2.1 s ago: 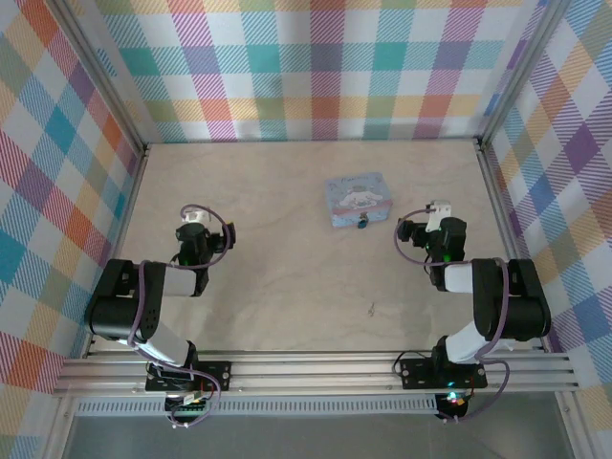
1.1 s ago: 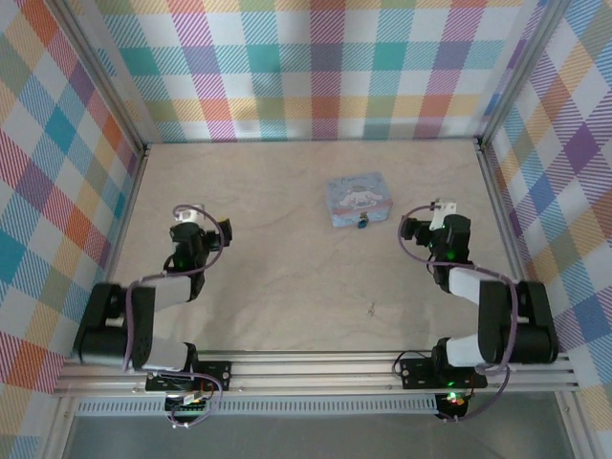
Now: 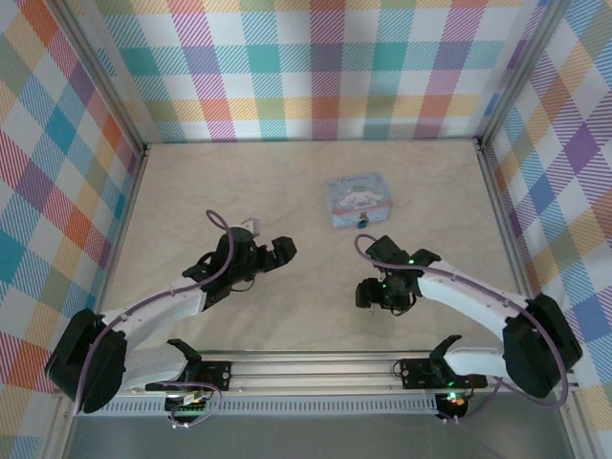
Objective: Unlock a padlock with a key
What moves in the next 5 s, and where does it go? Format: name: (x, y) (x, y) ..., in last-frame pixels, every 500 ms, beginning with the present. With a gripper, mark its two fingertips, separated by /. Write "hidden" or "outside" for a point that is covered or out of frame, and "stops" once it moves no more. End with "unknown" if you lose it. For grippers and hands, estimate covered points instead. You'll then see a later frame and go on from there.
small silver key: (371, 309) hidden hidden hidden hidden hidden (347, 254) (338, 248) (337, 248) (331, 242) (329, 238)
robot's left gripper: (266, 251)/(292, 243) (273, 254)/(300, 246) (272, 252)/(299, 245) (272, 252)/(298, 245) (271, 252)/(297, 243) (281, 248)/(302, 235) (305, 245)/(318, 231) (331, 242)/(337, 236) (335, 237)/(336, 237) (326, 224)/(327, 224) (327, 222)/(327, 222)
robot's right gripper: (362, 300)/(386, 301) (362, 307)/(378, 306) (365, 307)/(375, 306) (368, 307)/(372, 307) (373, 305)/(374, 305) (365, 278)/(366, 278) (351, 247)/(352, 247) (342, 244)/(342, 244) (341, 247)/(343, 246) (339, 244)/(355, 235) (324, 247)/(333, 240)

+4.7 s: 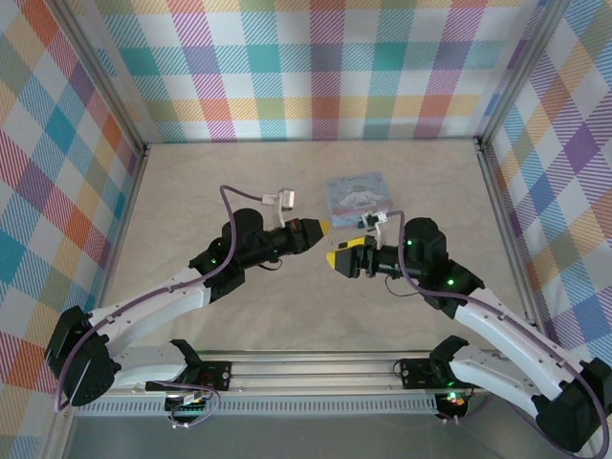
small blue padlock: (362, 223) (362, 223) (362, 223) (362, 223) (362, 223) (362, 223) (362, 224) (362, 225) (343, 235) (320, 247) (307, 254)
light blue cartoon tin box: (359, 199) (359, 199) (359, 199) (359, 199) (359, 199) (359, 199) (359, 199) (359, 200) (344, 210) (325, 223) (313, 230)
robot's left gripper: (325, 221)/(325, 221) (327, 222)/(327, 222) (327, 221)/(327, 221) (327, 221)/(327, 221) (321, 222)/(329, 223) (320, 205)/(344, 211) (349, 201)/(372, 211) (352, 202)/(375, 215) (338, 210)/(361, 224) (302, 232)/(326, 244) (283, 214)/(309, 222)
robot's right gripper: (329, 250)/(341, 241) (326, 243)/(334, 237) (326, 239)/(330, 236) (328, 237)/(330, 236) (335, 237)/(335, 237) (371, 249)/(371, 249) (398, 259)/(399, 259) (399, 260)/(400, 260) (402, 259)/(402, 259) (393, 259)/(393, 259) (373, 258)/(374, 258)

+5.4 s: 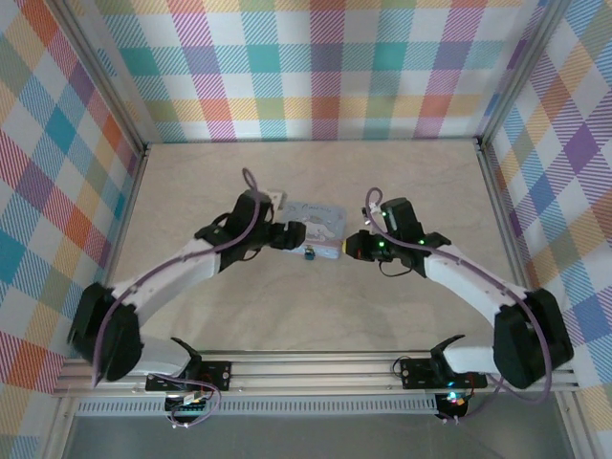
small silver key: (342, 245) (329, 229) (326, 228) (324, 235) (324, 235) (324, 235) (324, 235) (324, 235) (324, 235) (328, 233) (333, 245)
robot's left gripper: (272, 220)/(300, 227) (267, 255)/(291, 259) (278, 254)/(299, 259) (286, 254)/(305, 261) (291, 255)/(308, 263) (297, 252)/(313, 259) (302, 253)/(314, 259) (305, 254)/(317, 260) (306, 254)/(316, 258) (308, 255)/(315, 258) (313, 256)/(319, 257)
robot's right gripper: (345, 243)/(346, 243) (330, 223)/(330, 223) (329, 227)/(330, 227) (326, 234)/(326, 235) (326, 235)/(326, 235) (326, 235)/(327, 235) (326, 235)/(326, 235) (326, 235)/(326, 235) (326, 235)/(327, 235) (328, 236)/(328, 236) (345, 239)/(345, 239)

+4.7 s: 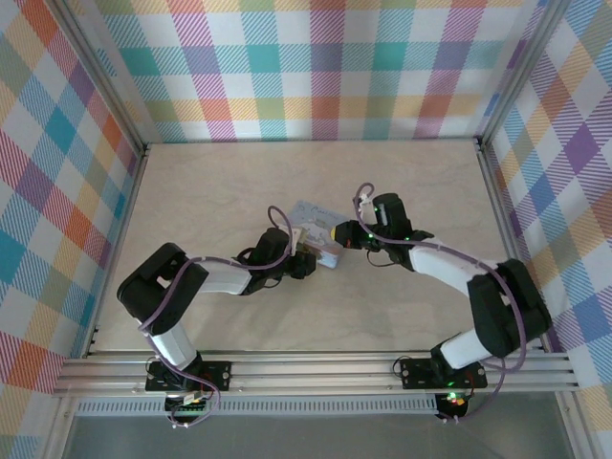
small silver key: (331, 231) (335, 255) (336, 273) (332, 272) (330, 269) (328, 268) (328, 269) (328, 268) (328, 268) (327, 266) (325, 264)
robot's right gripper: (334, 230)/(334, 230) (346, 253)/(347, 253) (340, 274)/(340, 273) (336, 274)/(336, 274) (336, 272)/(336, 272) (332, 267)/(332, 266) (331, 269)/(331, 268) (331, 267)/(332, 267) (331, 266)/(332, 266) (330, 264)/(331, 264) (328, 262)/(329, 262)

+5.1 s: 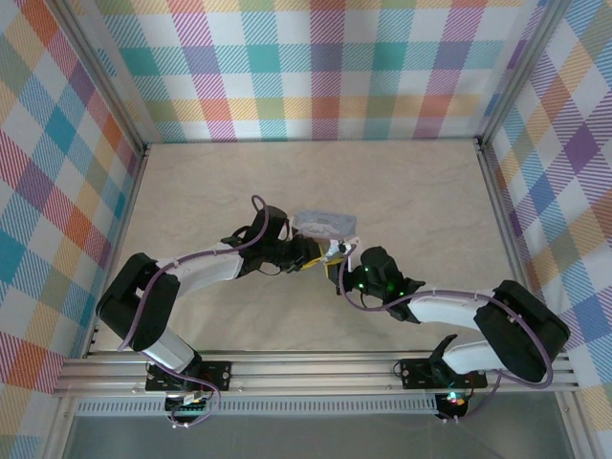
small silver key: (324, 263) (321, 260) (322, 261) (322, 263) (322, 264) (323, 266) (323, 268) (318, 270) stops
robot's left gripper: (318, 255)/(323, 253) (316, 253)/(321, 251) (315, 250)/(320, 247) (316, 248)/(320, 245) (319, 259)/(323, 256) (318, 260)/(327, 254) (302, 263)/(317, 253) (288, 270)/(298, 259) (295, 269)/(303, 258) (304, 274)/(311, 265) (306, 268)/(311, 261)
robot's right gripper: (327, 261)/(328, 260) (325, 258)/(325, 257) (322, 252)/(322, 252) (322, 251)/(322, 251) (325, 262)/(326, 262) (326, 262)/(326, 262) (326, 265)/(326, 265) (320, 267)/(321, 267) (316, 271)/(317, 271) stops

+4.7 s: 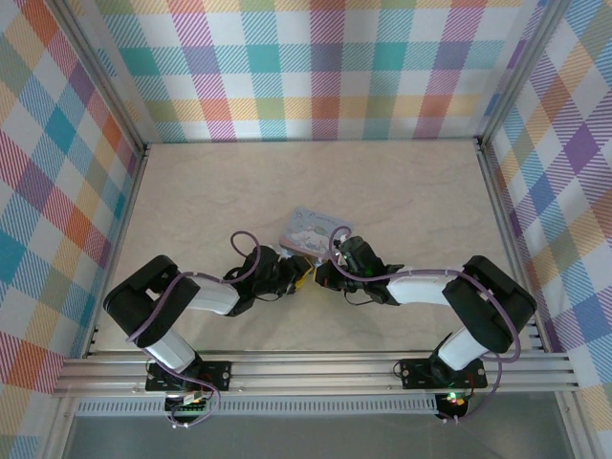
robot's right gripper: (314, 272)/(315, 272) (313, 271)/(313, 271) (312, 269)/(316, 271) (329, 259)/(345, 262) (345, 245)/(377, 238) (346, 246)/(378, 225) (323, 282)/(339, 248) (321, 289)/(330, 260) (315, 279)/(321, 264) (316, 272)/(318, 267) (317, 269)/(317, 269)

